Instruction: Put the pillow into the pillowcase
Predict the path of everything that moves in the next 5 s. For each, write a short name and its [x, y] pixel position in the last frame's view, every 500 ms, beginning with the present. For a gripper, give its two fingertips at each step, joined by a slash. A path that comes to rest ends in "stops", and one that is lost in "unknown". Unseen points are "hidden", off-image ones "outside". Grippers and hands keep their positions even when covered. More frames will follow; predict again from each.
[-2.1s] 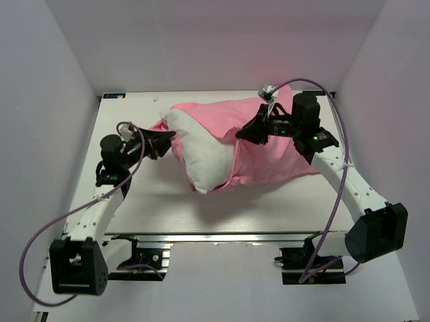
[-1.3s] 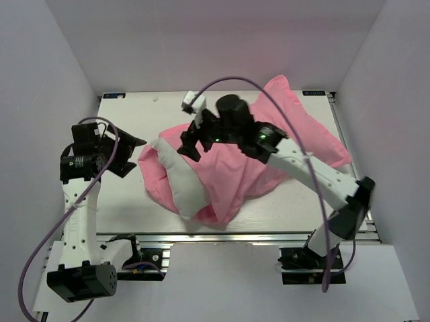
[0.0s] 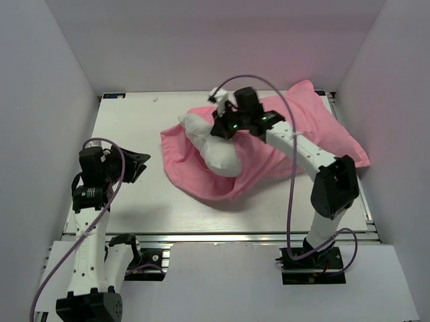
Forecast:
white pillow: [261, 138] [263, 132] [263, 132] [263, 132] [265, 132] [268, 132] [269, 133] [264, 129] [257, 127] [253, 128] [252, 129]
pink pillowcase: [265, 142] [267, 138] [266, 139] [266, 140] [267, 140] [269, 140] [268, 137] [262, 131] [256, 128] stops
robot's left gripper: [145, 165]/[149, 156] [190, 153]/[194, 147] [200, 162]/[205, 157] [201, 165]/[205, 162] [200, 164]/[200, 164] [186, 141]/[186, 141] [174, 133]/[174, 133] [170, 118]/[170, 118] [178, 116]/[178, 116] [178, 131]/[181, 124] [157, 149]/[165, 138]
robot's right gripper: [212, 132]/[212, 132] [218, 118]/[218, 118] [217, 119]/[217, 119] [218, 119]/[218, 119] [220, 118]/[220, 118] [226, 121]/[226, 121] [224, 136]/[224, 136] [220, 126]/[220, 126] [207, 130]/[207, 130] [198, 142]/[198, 142] [198, 144]/[198, 144]

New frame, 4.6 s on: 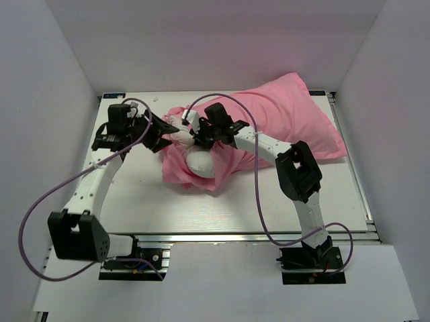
white pillow: [252, 129] [252, 129] [253, 129] [253, 129] [253, 129] [253, 129] [253, 128] [258, 125] [267, 125] [274, 128] [275, 129]
pink pillowcase: [257, 129] [254, 130] [255, 130] [255, 130] [254, 130] [253, 130] [252, 130] [252, 127] [257, 128] [263, 132] [267, 133]
robot's left gripper: [171, 141]/[178, 130] [161, 150]/[168, 140] [169, 160]/[178, 153] [167, 165]/[176, 160] [169, 165]/[173, 162] [171, 156]/[171, 156] [182, 139]/[182, 139] [192, 129]/[192, 129] [182, 94]/[182, 94] [176, 124]/[177, 122] [205, 165]/[211, 160]
robot's right gripper: [197, 143]/[197, 143] [198, 144]/[198, 144] [199, 145]/[199, 145] [199, 145]/[199, 145] [199, 145]/[199, 145] [200, 145]/[200, 145] [201, 143]/[201, 143] [203, 131]/[203, 131] [211, 124]/[211, 124] [220, 128]/[228, 116] [233, 152]/[239, 135]

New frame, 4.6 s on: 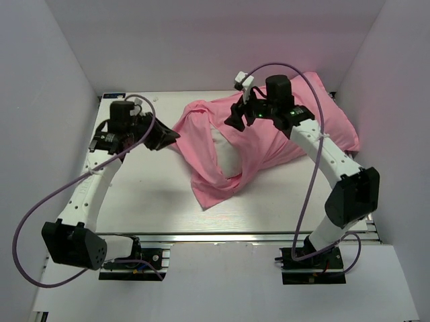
white pillow: [275, 129] [275, 129] hidden hidden hidden hidden [267, 117] hidden hidden hidden hidden
pink pillowcase: [265, 133] [267, 133] [266, 128] [265, 122] [263, 121] [261, 121] [259, 121] [260, 122] [262, 126] [265, 131] [233, 115]
robot's left gripper: [177, 140]/[180, 136] [208, 167]/[216, 163] [217, 163]/[217, 163] [216, 134]/[216, 134] [194, 137]/[208, 127] [178, 141]/[185, 137] [196, 141]/[202, 137] [205, 139]/[215, 132] [142, 124]/[158, 110] [136, 159]/[152, 143] [128, 163]/[141, 149]
robot's right gripper: [224, 122]/[232, 109] [238, 161]/[244, 145] [238, 152]/[244, 141] [226, 142]/[232, 136] [242, 130]/[251, 116] [229, 151]/[239, 133] [228, 131]/[228, 131] [214, 139]/[215, 138] [210, 161]/[216, 141] [217, 167]/[221, 147] [215, 129]/[215, 129]

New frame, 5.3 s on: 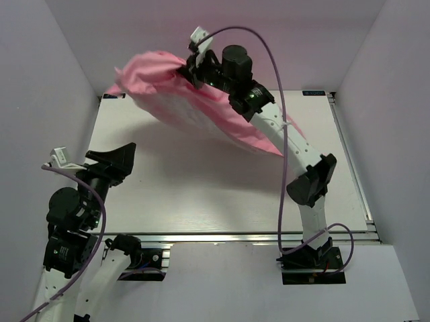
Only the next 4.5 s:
pink pillowcase: [208, 104] [168, 97] [198, 142] [204, 151] [201, 147] [189, 128] [186, 115] [182, 116] [172, 135] [172, 135]
robot's left gripper: [120, 151]/[133, 142] [113, 152]/[125, 145] [131, 144]/[145, 135] [133, 144]/[150, 136] [113, 155]/[127, 146] [114, 152]/[130, 148] [118, 137]/[138, 144] [141, 129]/[159, 131] [147, 134]/[166, 130] [146, 132]/[165, 130]
robot's right gripper: [177, 68]/[177, 68] [237, 27]/[259, 22] [280, 105]/[301, 98] [241, 170]/[241, 148] [212, 171]/[208, 154] [180, 121]/[180, 121] [208, 16]/[218, 11] [252, 115]/[268, 106] [242, 103]/[257, 89] [243, 125]/[260, 116]

